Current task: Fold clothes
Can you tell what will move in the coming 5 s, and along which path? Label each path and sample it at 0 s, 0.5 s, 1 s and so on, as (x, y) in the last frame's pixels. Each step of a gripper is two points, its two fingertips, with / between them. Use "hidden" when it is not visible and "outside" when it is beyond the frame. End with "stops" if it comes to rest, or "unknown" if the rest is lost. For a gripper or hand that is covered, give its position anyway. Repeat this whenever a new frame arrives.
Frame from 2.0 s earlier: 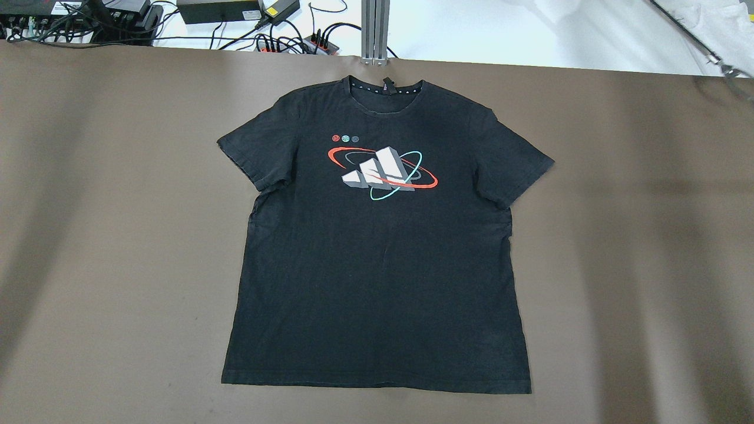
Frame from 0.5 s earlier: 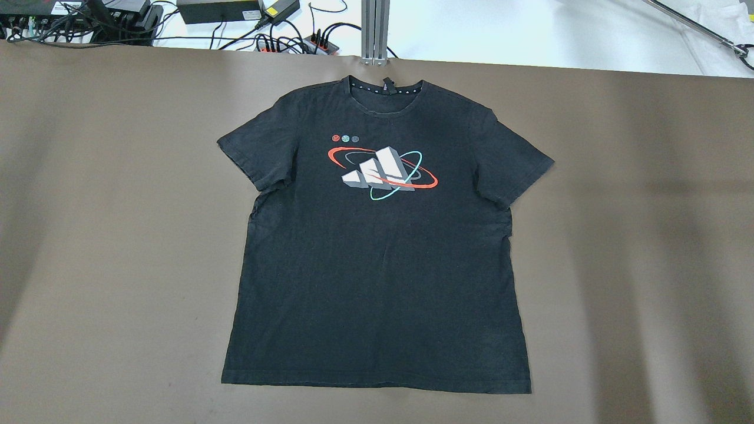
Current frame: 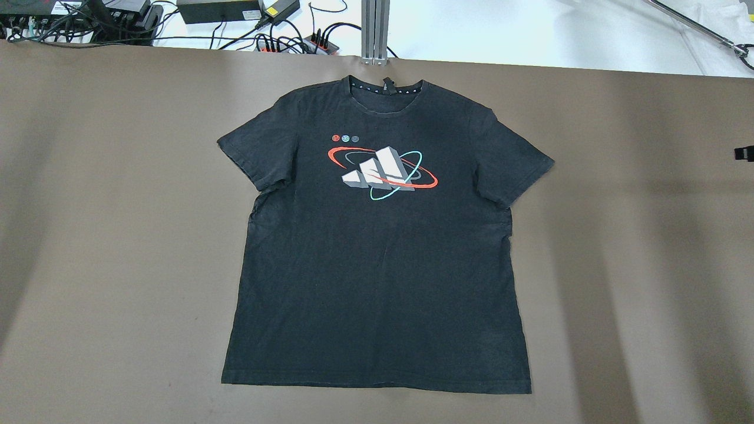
robot's right gripper: (731, 151)/outside (605, 136)/(640, 141) (551, 140)/(579, 145) (546, 154)/(568, 157) (545, 155)/(563, 158) (547, 156)/(556, 157) (540, 145)/(540, 145) (489, 143)/(490, 143) (453, 142)/(453, 142) stops

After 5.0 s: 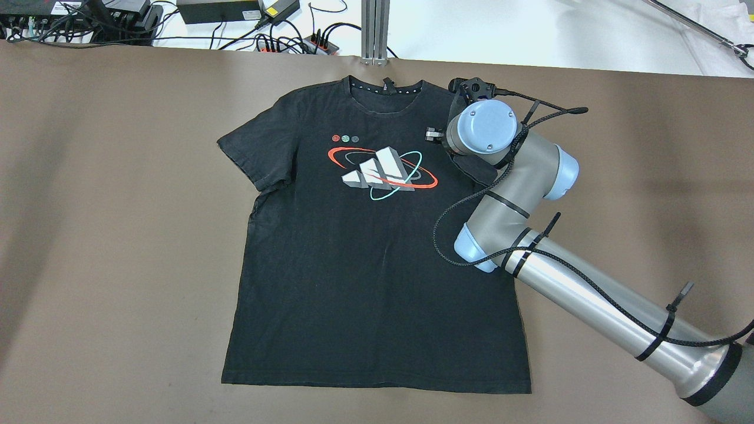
robot's left gripper: outside outside/(24, 113) (133, 108)/(164, 115) (200, 129)/(219, 131) (218, 139)/(231, 139) (217, 142)/(230, 143) (218, 143)/(229, 143) (245, 127)/(246, 127) (293, 119)/(293, 119) (312, 132)/(313, 132) (309, 145)/(310, 145)
robot's right gripper: (449, 142)/(449, 142) (436, 139)/(457, 143) (429, 136)/(463, 145) (432, 138)/(466, 147) (435, 140)/(469, 149) (436, 140)/(469, 150) (432, 144)/(466, 154) (433, 146)/(467, 156) (444, 154)/(480, 162) stops

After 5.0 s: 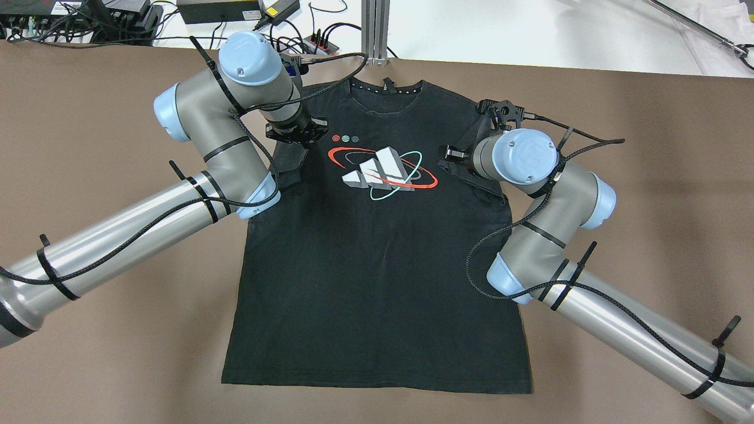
robot's left gripper: (309, 145)/(310, 145) (293, 144)/(320, 140) (257, 209)/(297, 198) (240, 258)/(284, 247) (229, 274)/(275, 263) (227, 276)/(274, 264) (232, 277)/(279, 265) (225, 304)/(270, 291) (213, 355)/(245, 343) (214, 371)/(241, 361) (220, 376)/(242, 367)
robot's right gripper: (449, 156)/(486, 164) (450, 158)/(487, 167) (456, 220)/(496, 233) (509, 338)/(541, 357) (521, 383)/(546, 396) (519, 384)/(542, 393) (530, 386)/(535, 388) (528, 377)/(528, 377) (527, 371)/(528, 371) stops

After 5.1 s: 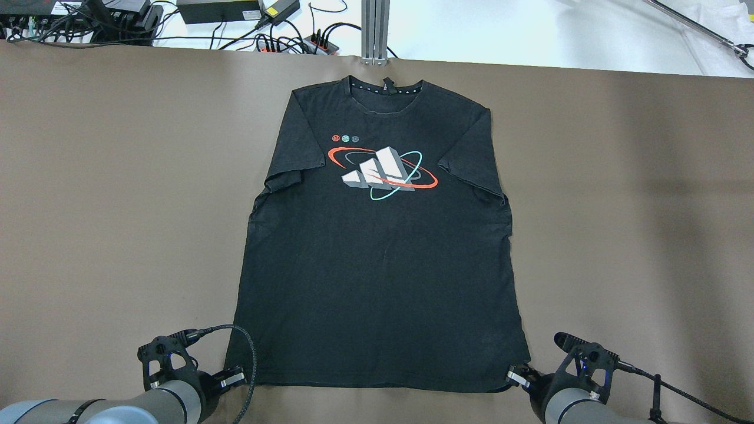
black t-shirt with printed logo: (379, 241) (379, 242) (373, 247) (373, 231) (374, 198) (375, 180) (374, 168) (373, 162) stops
robot's left gripper: (223, 376)/(241, 369) (230, 376)/(231, 375) (204, 372)/(205, 372) (225, 298)/(226, 298) (238, 199)/(239, 198) (231, 140)/(232, 140) (234, 102)/(235, 101) (250, 87)/(251, 86) (249, 87)/(257, 85) (237, 97)/(262, 88) (235, 102)/(263, 91)
robot's right gripper: (527, 369)/(527, 370) (526, 367)/(526, 367) (528, 364)/(528, 364) (515, 303)/(516, 303) (514, 204)/(514, 204) (534, 150)/(534, 150) (529, 117)/(529, 117) (520, 108)/(520, 108) (508, 99)/(509, 100) (492, 88)/(506, 94) (493, 152)/(515, 163)

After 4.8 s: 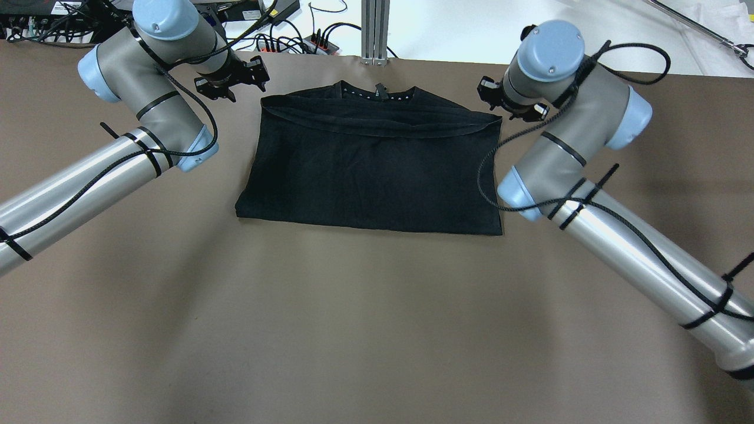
black t-shirt with printed logo: (372, 161) (372, 161) (372, 161) (372, 161) (372, 161) (372, 161) (372, 161) (372, 161) (372, 161) (383, 185) (405, 269)
robot's left gripper: (236, 98)/(262, 89) (234, 103)/(263, 93) (235, 105)/(264, 95) (235, 107)/(263, 96) (233, 109)/(261, 98) (235, 112)/(263, 101) (240, 117)/(268, 106) (240, 116)/(268, 105) (244, 117)/(272, 106) (256, 124)/(284, 113) (259, 125)/(288, 114)
robot's right gripper: (494, 110)/(512, 118) (495, 189)/(518, 201) (493, 228)/(517, 238) (499, 237)/(503, 238) (500, 234)/(500, 234) (500, 233)/(500, 233) (494, 228)/(505, 233) (487, 224)/(505, 235) (491, 228)/(494, 230) (486, 252)/(488, 253) (471, 394)/(473, 395)

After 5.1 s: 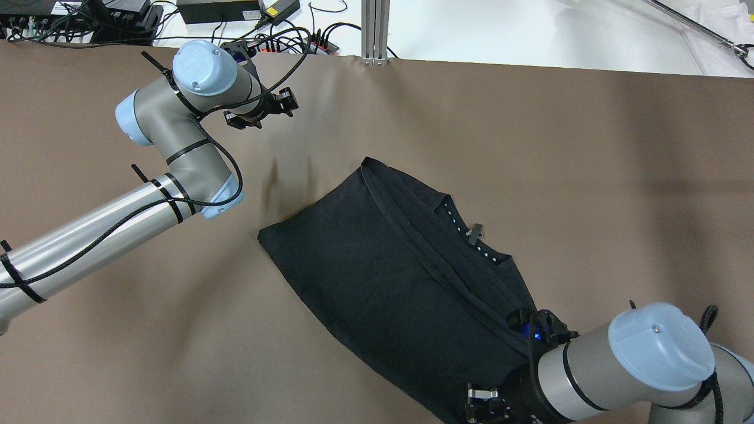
black t-shirt with printed logo: (410, 293) (413, 300) (413, 302) (413, 301) (413, 301) (385, 284) (362, 244) (350, 216) stops
robot's left gripper: (262, 124)/(290, 113) (266, 140)/(295, 126) (258, 218)/(287, 205) (257, 247)/(284, 235) (270, 252)/(280, 247) (251, 210)/(252, 210) (283, 122)/(284, 121) (315, 82)/(317, 81) (299, 84)/(324, 77) (289, 90)/(325, 78) (288, 89)/(325, 78)
robot's right gripper: (466, 423)/outside (444, 407)/(481, 420) (432, 322)/(471, 344) (427, 287)/(462, 313) (421, 278)/(455, 302) (418, 266)/(450, 289) (405, 261)/(435, 284) (408, 249)/(437, 273) (401, 264)/(434, 272) (382, 281)/(402, 277) (371, 291)/(396, 281)

